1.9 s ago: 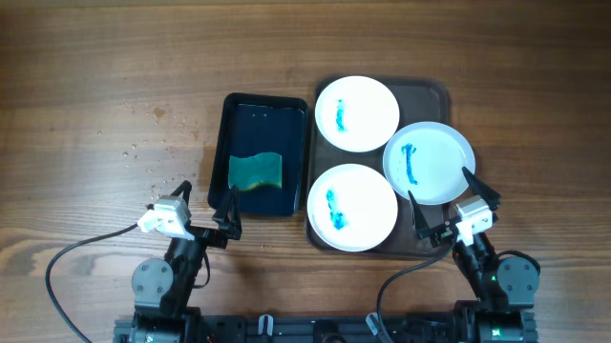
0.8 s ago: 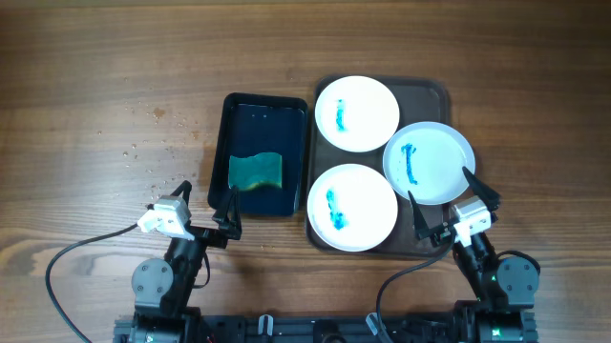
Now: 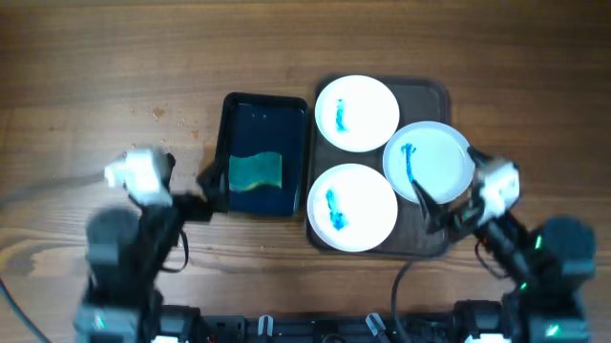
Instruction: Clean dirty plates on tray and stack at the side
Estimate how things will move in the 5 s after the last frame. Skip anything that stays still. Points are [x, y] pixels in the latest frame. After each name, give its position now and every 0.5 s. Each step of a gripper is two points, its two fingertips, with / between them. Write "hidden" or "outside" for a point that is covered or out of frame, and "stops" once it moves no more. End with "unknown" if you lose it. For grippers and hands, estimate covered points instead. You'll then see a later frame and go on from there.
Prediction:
green sponge: [256, 171] [256, 171] [257, 171] [260, 171] [262, 169] [261, 140] [315, 148] [359, 176] [347, 188] [384, 199] [347, 201]
white plate: [352, 208] [352, 208] [352, 208] [352, 208] [352, 208] [352, 208] [360, 198] [364, 192] [361, 192] [368, 190] [363, 187]
pale blue plate: [429, 163] [429, 163] [429, 163] [429, 163] [429, 163] [429, 163] [439, 156] [445, 152] stops
robot's left gripper: [174, 153]/[223, 152] [209, 137]/[251, 125] [251, 165]/[267, 162] [244, 164]/[272, 158] [262, 167]/[262, 167] [259, 135]/[259, 135] [300, 138]/[301, 138] [365, 174]/[366, 174] [338, 178]/[339, 178] [390, 196]/[391, 196] [338, 195]/[338, 195]
robot's right gripper: [415, 176]/[466, 146] [405, 151]/[438, 148] [386, 187]/[410, 189] [398, 192]/[428, 200] [398, 204]/[432, 214] [381, 205]/[401, 209] [404, 206]/[404, 206] stops

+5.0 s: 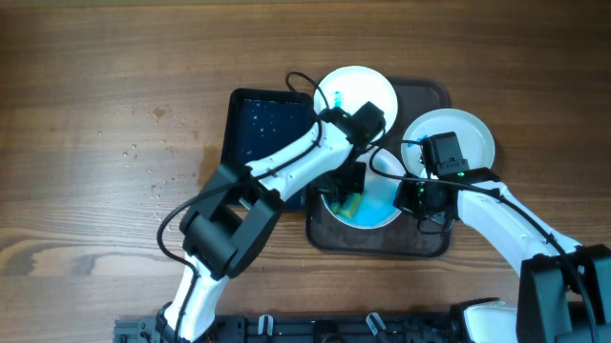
green sponge: [347, 201] [389, 191] [365, 174] [366, 190] [359, 209] [323, 193] [289, 168] [269, 152] stops
white plate: [363, 187] [375, 177] [367, 182] [364, 191] [361, 194] [359, 191] [355, 184] [332, 156] [283, 111] [282, 108] [286, 112]
pale blue plate: [449, 150] [462, 144] stops
robot's left gripper: [338, 195]/[338, 195] [394, 185]/[394, 185] [363, 149]/[363, 149] [355, 189]/[355, 189] [354, 215]/[355, 215] [315, 174]/[315, 174] [257, 160]/[280, 155] [177, 139]/[219, 113] [157, 147]/[197, 116] stops
robot's right gripper: [403, 204]/[404, 204] [409, 202]/[410, 202] [408, 199]/[408, 199] [405, 204]/[406, 204] [406, 205]/[406, 205] [401, 206]/[402, 206] [400, 209]/[400, 209] [373, 141]/[373, 141] [326, 92]/[326, 91] [311, 90]/[311, 89] [305, 89]/[306, 89]

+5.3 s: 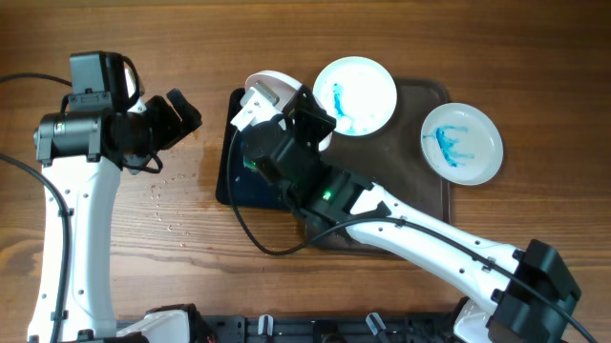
white plate: [288, 114] [288, 113] [286, 103] [289, 131] [546, 100] [556, 174] [559, 175] stops
pale blue plate: [462, 144] [462, 144] [462, 144] [462, 144] [462, 144] [462, 144] [454, 146] [439, 143] [401, 144] [371, 179] [371, 179]
robot's left gripper: [157, 147]/[197, 116] [157, 147]/[197, 116] [157, 147]/[197, 116] [157, 147]/[197, 116] [157, 147]/[197, 116] [157, 147]/[197, 116] [157, 146]/[197, 116] [157, 147]/[197, 116] [157, 147]/[197, 116] [166, 137]/[204, 109] [237, 152]/[266, 146]
robot's right gripper: [305, 88]/[305, 88] [305, 88]/[305, 88] [308, 83]/[309, 82] [329, 107]/[330, 107] [589, 133]/[590, 134] [581, 203]/[586, 212] [477, 142]/[504, 162] [477, 173]/[477, 173] [418, 174]/[418, 174] [412, 153]/[429, 155] [412, 167]/[425, 169]

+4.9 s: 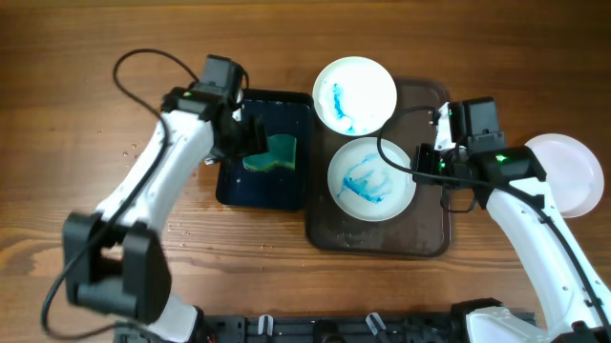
green sponge: [269, 152] [272, 152] [271, 155] [269, 158] [268, 164] [291, 154] [329, 138] [352, 159] [376, 190] [383, 177] [367, 180]
pale blue plate: [371, 179] [371, 179] [371, 179] [371, 179] [371, 179] [370, 180] [368, 180] [366, 182] [364, 182] [365, 179] [361, 185]
robot's left gripper: [228, 152]/[263, 145] [256, 153]/[273, 150] [262, 137]/[290, 134] [263, 158]/[279, 157] [269, 164]/[270, 164] [284, 124]/[284, 124] [326, 139]/[326, 139] [359, 161]/[360, 161] [353, 185]/[353, 185] [363, 168]/[363, 168] [383, 174]/[383, 174]
robot's right gripper: [412, 164]/[425, 166] [412, 171]/[424, 173] [412, 172]/[424, 173] [417, 178]/[429, 181] [408, 192]/[418, 195] [407, 186]/[408, 186] [407, 191]/[420, 193] [406, 191]/[406, 191] stops

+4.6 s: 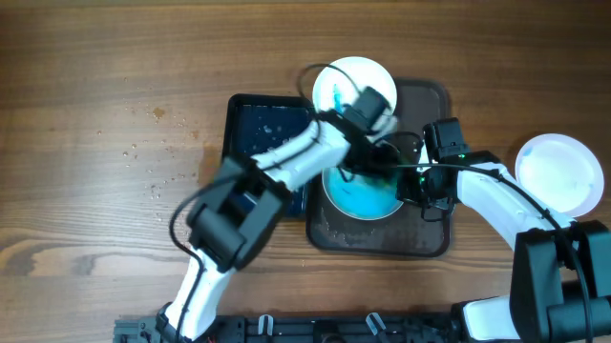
green sponge: [384, 174] [363, 181] [342, 188] [342, 193] [356, 196] [357, 189] [352, 176] [372, 179] [361, 176] [344, 181] [341, 193]
pale blue plate: [365, 178] [360, 187] [355, 196] [354, 196] [355, 190] [360, 182] [368, 172] [371, 178] [366, 186] stops
robot's left gripper: [385, 172]/[385, 172] [365, 165]/[365, 165] [324, 190]/[324, 190] [342, 193]/[342, 193] [358, 195]/[358, 195] [367, 200]/[367, 200] [327, 177]/[327, 177] [394, 189]/[394, 189] [334, 166]/[334, 166] [391, 194]/[392, 194] [339, 192]/[340, 192]

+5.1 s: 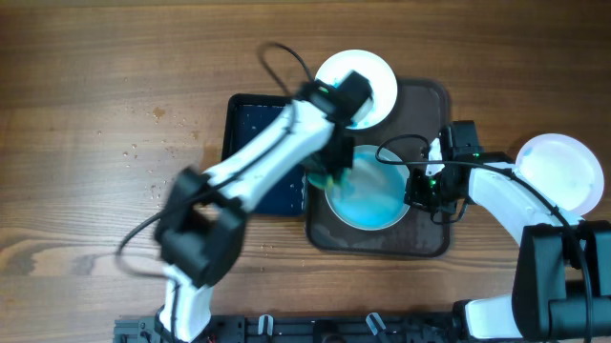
green sponge: [327, 175] [273, 165] [262, 162] stops
pale blue plate: [368, 188] [371, 192] [374, 164] [313, 117] [297, 112] [291, 111] [289, 105] [301, 106] [341, 117] [427, 143] [512, 169]
robot's left gripper: [330, 172]/[330, 172] [257, 152]/[261, 151] [206, 126]/[251, 109] [153, 114]/[201, 88] stops
robot's right gripper: [408, 201]/[408, 201] [408, 202]/[409, 203] [429, 172]/[429, 172] [351, 105]/[351, 105] [327, 91]/[327, 91] [320, 95]/[320, 94] [314, 80]/[314, 80] [312, 108]/[313, 108] [434, 90]/[435, 90] [536, 115]/[537, 116] [588, 191]/[588, 191]

